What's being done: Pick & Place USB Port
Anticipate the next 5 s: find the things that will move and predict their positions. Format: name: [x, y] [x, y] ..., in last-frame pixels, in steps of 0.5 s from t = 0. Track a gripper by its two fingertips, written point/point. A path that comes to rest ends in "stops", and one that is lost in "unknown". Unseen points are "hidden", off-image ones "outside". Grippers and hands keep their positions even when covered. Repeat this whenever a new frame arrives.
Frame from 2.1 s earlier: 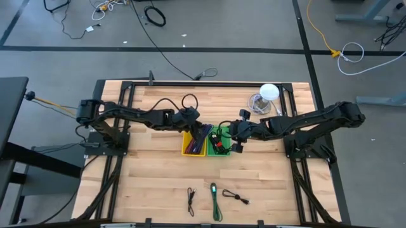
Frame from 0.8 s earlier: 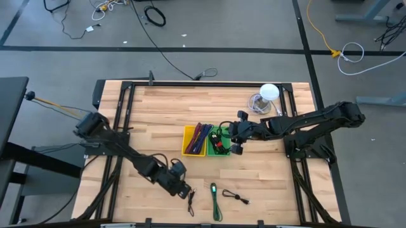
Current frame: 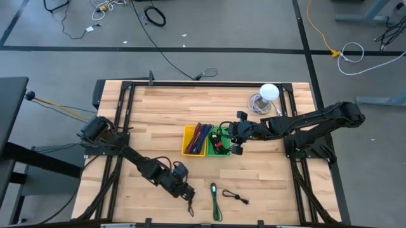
black USB cable: [191, 201] [191, 202] [193, 184] [200, 149] [204, 139] [207, 128] [208, 128] [210, 129] [213, 130] [217, 131] [220, 133]
robot's left gripper: [188, 190]/[189, 191] [191, 193]/[193, 194] [200, 180]/[200, 180] [205, 135]/[205, 135] [208, 124]/[208, 124] [207, 119]/[207, 119] [207, 122]/[207, 122] [209, 124]/[209, 124] [209, 125]/[209, 126] [201, 118]/[202, 122] [188, 112]/[189, 115]
robot's right gripper: [224, 135]/[225, 130] [224, 135]/[225, 130] [224, 136]/[225, 131] [217, 143]/[217, 139] [211, 133]/[211, 128] [211, 133]/[211, 127] [210, 132]/[209, 127] [207, 132]/[207, 127] [208, 127]/[208, 126] [213, 128]/[213, 127] [219, 136]/[219, 135]

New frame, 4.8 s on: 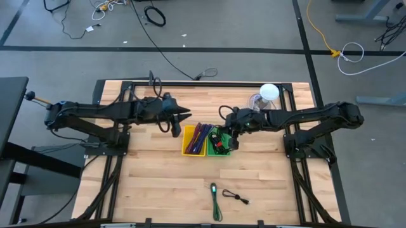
black USB cable: [219, 132] [220, 134] [220, 137] stops
black USB cable: [235, 197] [235, 197] [235, 197] [235, 197] [235, 197] [235, 197] [235, 197] [235, 197] [235, 197] [236, 194] [235, 183]
robot's left gripper: [190, 111]/[192, 115] [187, 112]/[188, 116] [186, 113]/[188, 117] [186, 113]/[188, 117] [186, 113]/[188, 117] [187, 117]/[188, 120] [187, 118]/[189, 121] [188, 122]/[189, 125] [188, 125]/[189, 129] stops
robot's right gripper: [219, 131]/[219, 130] [219, 136]/[219, 136] [223, 138]/[223, 137] [222, 139]/[224, 134] [220, 133]/[222, 128] [224, 159]/[223, 153] [235, 198]/[234, 193] [239, 197]/[239, 192] [237, 198]/[237, 191] [237, 195]/[237, 192] [233, 185]/[233, 184]

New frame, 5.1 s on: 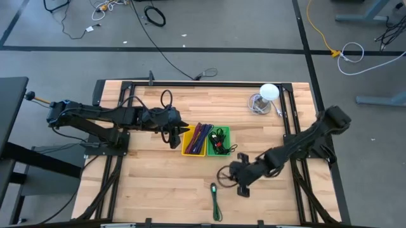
black USB cable: [234, 178] [225, 146] [226, 131] [224, 131] [218, 133] [216, 137] [216, 140] stops
robot's right gripper: [230, 179]/[230, 179] [215, 144]/[216, 144] [224, 130]/[224, 130] [225, 128]/[225, 128] [215, 134]/[216, 134] [215, 137]/[215, 136] [214, 138]/[216, 136] [212, 143]/[212, 138] [216, 178]/[214, 173] [221, 185]/[219, 179] [222, 192]/[217, 185]

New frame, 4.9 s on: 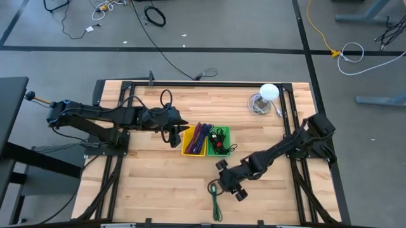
green USB cable: [216, 202] [216, 202] [216, 203] [216, 203] [214, 189] [214, 191] [211, 176] [208, 161] [205, 146] stops
robot's left gripper: [188, 123]/[189, 127] [188, 123]/[189, 127] [188, 123]/[189, 127] [188, 123]/[189, 127] [188, 123]/[189, 126] [188, 123]/[189, 126] [188, 123]/[189, 126] [188, 123]/[190, 127] [190, 130]/[190, 133] [193, 144]/[194, 147] [198, 145]/[198, 147]
robot's right gripper: [223, 190]/[218, 183] [220, 193]/[215, 187] [217, 194]/[212, 187] [214, 194]/[209, 187] [212, 176]/[209, 168] [216, 180]/[213, 172] [217, 177]/[217, 176] [215, 172]/[215, 172] [219, 136]/[219, 136] stops

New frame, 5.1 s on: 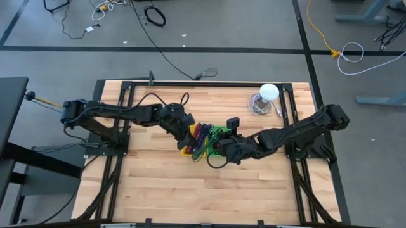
green USB cable: [206, 146] [204, 144] [203, 141] [203, 139] [199, 134] [196, 133] [196, 137] [199, 137] stops
robot's left gripper: [198, 144]/[198, 146] [198, 146]/[198, 148] [198, 146]/[198, 148] [198, 144]/[198, 144] [192, 139]/[192, 139] [189, 142]/[189, 143] [189, 144]/[190, 145] [192, 143]/[195, 146] [186, 132]/[188, 137] [167, 122]/[167, 129] [149, 116]/[149, 123]
robot's right gripper: [219, 133]/[219, 133] [216, 130]/[216, 130] [215, 125]/[215, 125] [214, 125]/[214, 125] [219, 127]/[219, 124] [228, 125]/[229, 119] [230, 124]/[231, 119] [230, 125]/[231, 120] [231, 129]/[232, 123] [247, 130]/[247, 127] [257, 129]/[257, 128]

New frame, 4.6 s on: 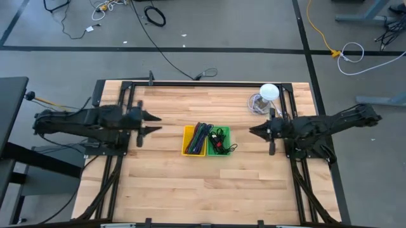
robot's left gripper: [162, 120]/[163, 127] [148, 116]/[148, 123] [152, 115]/[154, 121] [155, 116]/[157, 122] [153, 116]/[154, 123] [154, 118]/[155, 124] [154, 118]/[155, 124] [156, 119]/[157, 126] [158, 122]/[159, 128] [159, 134]/[157, 141] [158, 137]/[157, 143]
robot's right gripper: [249, 131]/[249, 129] [256, 130]/[256, 130] [253, 126]/[253, 125] [252, 121]/[253, 121] [260, 122]/[260, 122] [256, 128]/[256, 128] stops

